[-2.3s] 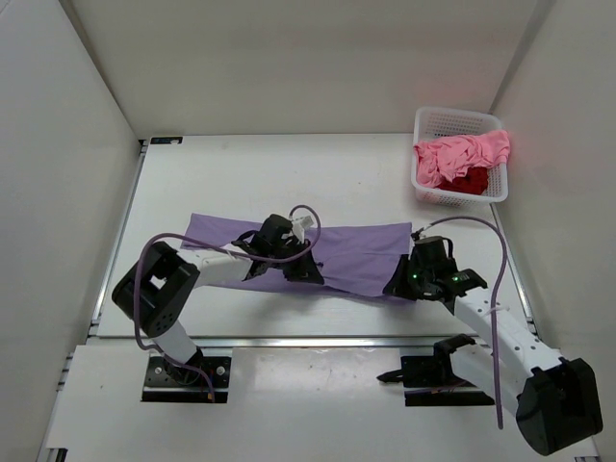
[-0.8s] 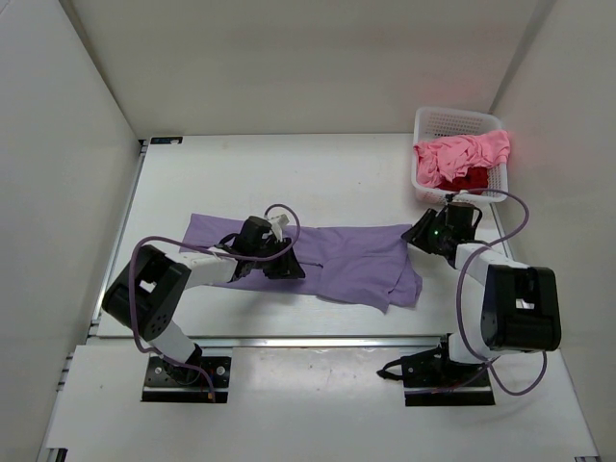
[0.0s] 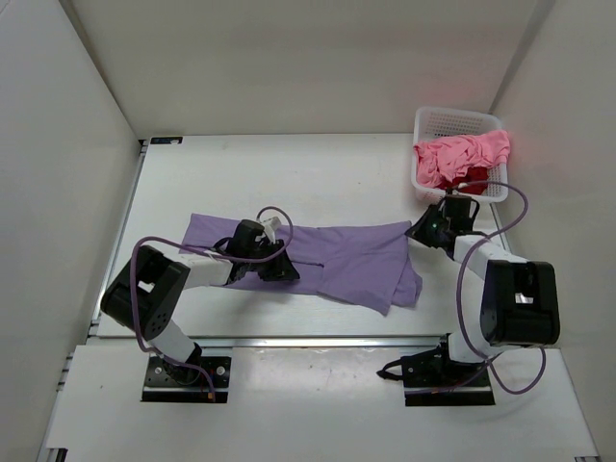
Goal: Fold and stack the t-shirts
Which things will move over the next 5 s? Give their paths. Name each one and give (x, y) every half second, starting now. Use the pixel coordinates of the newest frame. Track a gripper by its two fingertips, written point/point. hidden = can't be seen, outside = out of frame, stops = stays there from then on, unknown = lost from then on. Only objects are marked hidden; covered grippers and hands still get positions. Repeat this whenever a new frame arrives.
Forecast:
purple t-shirt: (304, 260) (304, 260) (304, 260) (295, 249) (287, 237) (284, 232) (267, 222) (267, 217) (269, 212) stops
robot's left gripper: (292, 277)/(299, 275) (290, 277)/(297, 276) (275, 232)/(280, 229) (234, 253)/(236, 249) (256, 250)/(259, 248) (292, 234)/(295, 233) (281, 244)/(283, 243) (271, 240)/(277, 238) (250, 232)/(264, 227) (243, 221)/(254, 216) (244, 223)/(255, 218)
robot's right gripper: (408, 231)/(408, 231) (406, 227)/(409, 228) (375, 241)/(375, 241) (365, 231)/(365, 231) (341, 166)/(341, 166) (358, 220)/(358, 220) (346, 197)/(346, 197) (348, 152)/(348, 152) (300, 264)/(310, 265) (263, 255)/(268, 256) (266, 252)/(269, 253)

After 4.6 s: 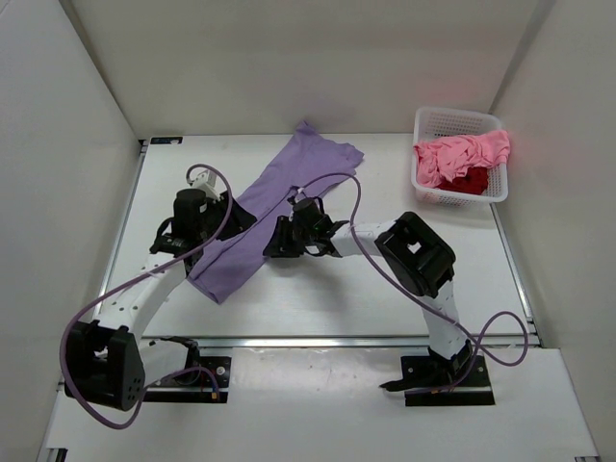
purple t-shirt: (269, 212) (269, 212) (292, 224) (320, 239) (320, 239) (320, 239) (322, 225) (325, 207) (326, 199) stops
robot's left gripper: (243, 222)/(256, 217) (244, 223)/(256, 218) (259, 231)/(266, 230) (262, 286)/(276, 285) (260, 311)/(276, 312) (267, 324)/(278, 325) (274, 313)/(276, 313) (299, 220)/(301, 219) (296, 205)/(297, 204) (289, 208)/(298, 204) (291, 237)/(297, 235)
robot's right gripper: (264, 255)/(269, 256) (266, 251)/(267, 252) (310, 261)/(310, 261) (355, 274)/(362, 277) (347, 320)/(357, 322) (345, 334)/(347, 334) (355, 317)/(355, 317) (366, 225)/(366, 225) (364, 204)/(364, 204) (361, 200)/(366, 202) (346, 224)/(346, 224)

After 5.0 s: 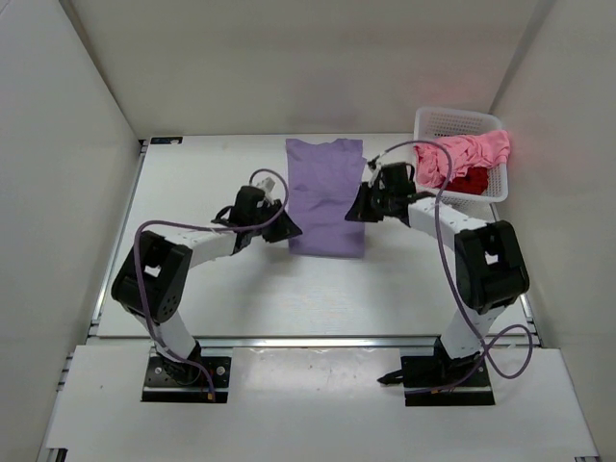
purple t-shirt: (326, 197) (326, 197) (326, 197) (326, 197) (326, 197) (326, 197) (325, 235) (327, 219) (329, 207) stops
robot's left gripper: (295, 233)/(301, 230) (284, 245)/(293, 240) (291, 244)/(293, 242) (287, 241)/(287, 240) (282, 252)/(296, 244) (294, 250)/(294, 250) (281, 284)/(281, 284) (298, 193)/(298, 193) (298, 179)/(301, 177) (269, 200)/(291, 190) (302, 203)/(306, 202)
robot's right gripper: (346, 218)/(346, 218) (360, 256)/(364, 257) (358, 253)/(362, 255) (360, 253)/(360, 253) (356, 252)/(362, 255) (357, 253)/(357, 253) (350, 299)/(350, 299) (363, 194)/(363, 194) (362, 177)/(362, 177) (359, 169)/(367, 172) (357, 183)/(365, 185)

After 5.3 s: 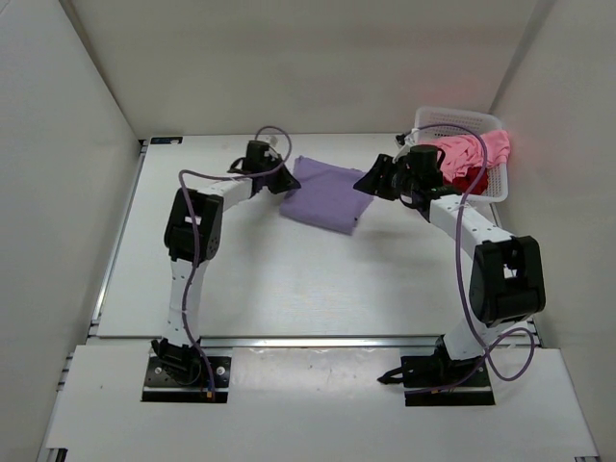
purple t-shirt: (327, 194) (221, 189) (181, 190) (179, 193) (172, 183) (162, 172) stops
pink t-shirt: (460, 157) (460, 157) (460, 157) (460, 157) (460, 157) (460, 157) (460, 157) (460, 157) (456, 142) (403, 146) (318, 231)
robot's left gripper: (297, 184)/(297, 184) (171, 184)/(172, 183) (158, 207)/(168, 181) (182, 200)/(182, 200) (198, 208)/(198, 208) (198, 177)/(202, 172) (271, 174)/(282, 169) (301, 218)/(308, 216) (300, 221)/(306, 219) (267, 204)/(273, 200) (228, 196)/(233, 191)
robot's right gripper: (355, 186)/(362, 188) (351, 186)/(357, 188) (345, 190)/(352, 192) (348, 188)/(355, 191) (349, 189)/(355, 191) (355, 183)/(362, 185) (433, 143)/(435, 144) (447, 166)/(453, 168) (469, 123)/(469, 123) (419, 43)/(419, 43) (376, 165)/(376, 166)

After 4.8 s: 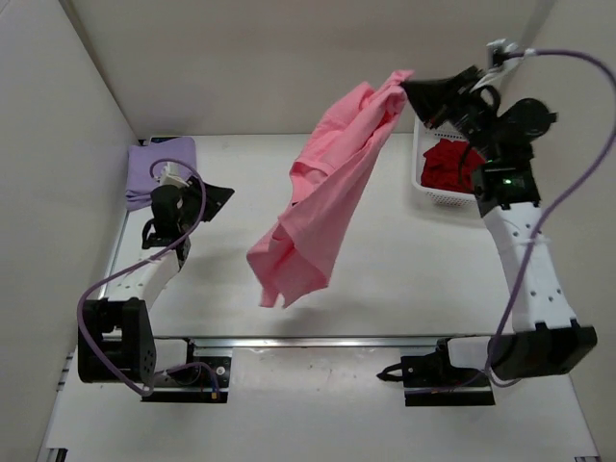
pink t-shirt: (324, 193) (315, 246) (314, 248) (314, 247) (314, 247) (312, 244) (332, 233) (332, 232) (316, 209) (275, 151) (299, 220)
robot's left gripper: (229, 195)/(233, 190) (242, 213)/(248, 208) (229, 241)/(237, 234) (205, 169)/(210, 161) (207, 179)/(212, 171) (218, 193)/(227, 187) (260, 258)/(278, 252) (263, 271)/(274, 270) (264, 204)/(264, 204) (166, 93)/(166, 93) (202, 122)/(202, 122)
robot's right gripper: (398, 83)/(398, 83) (374, 190)/(377, 190) (290, 234)/(291, 232) (248, 274)/(253, 264) (265, 266)/(273, 252) (289, 207)/(289, 207) (355, 155)/(355, 155) (352, 155)/(352, 155) (355, 141)/(355, 141) (367, 98)/(367, 98) (394, 94)/(394, 94)

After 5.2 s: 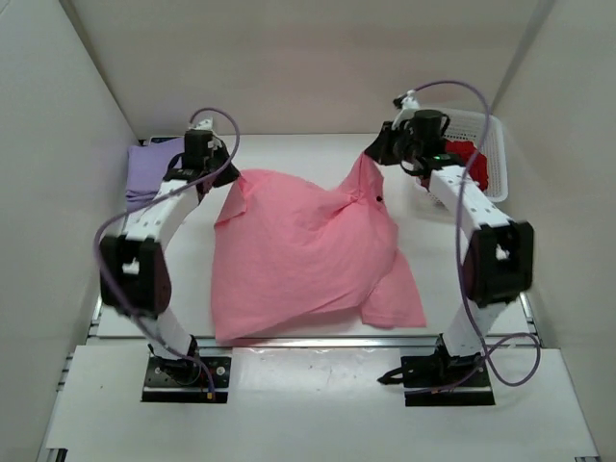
pink t-shirt: (310, 251) (312, 205) (312, 197) (312, 197) (312, 197) (313, 196) (318, 192) (322, 189) (310, 161) (317, 155) (311, 181)
robot's left gripper: (238, 171)/(238, 171) (232, 149)/(257, 137) (213, 228)/(218, 223) (201, 238)/(207, 227) (204, 231)/(205, 230) (213, 221)/(214, 221) (214, 217)/(214, 217) (217, 216)/(217, 216) (192, 87)/(192, 87) (156, 61)/(156, 61) (210, 115)/(210, 115)
robot's right gripper: (365, 150)/(365, 150) (372, 123)/(381, 125) (360, 174)/(360, 174) (365, 247)/(369, 248) (384, 277)/(390, 279) (381, 279)/(388, 283) (384, 286)/(388, 290) (381, 284)/(381, 284) (409, 129)/(409, 129) (475, 20)/(475, 20) (413, 83)/(413, 83)

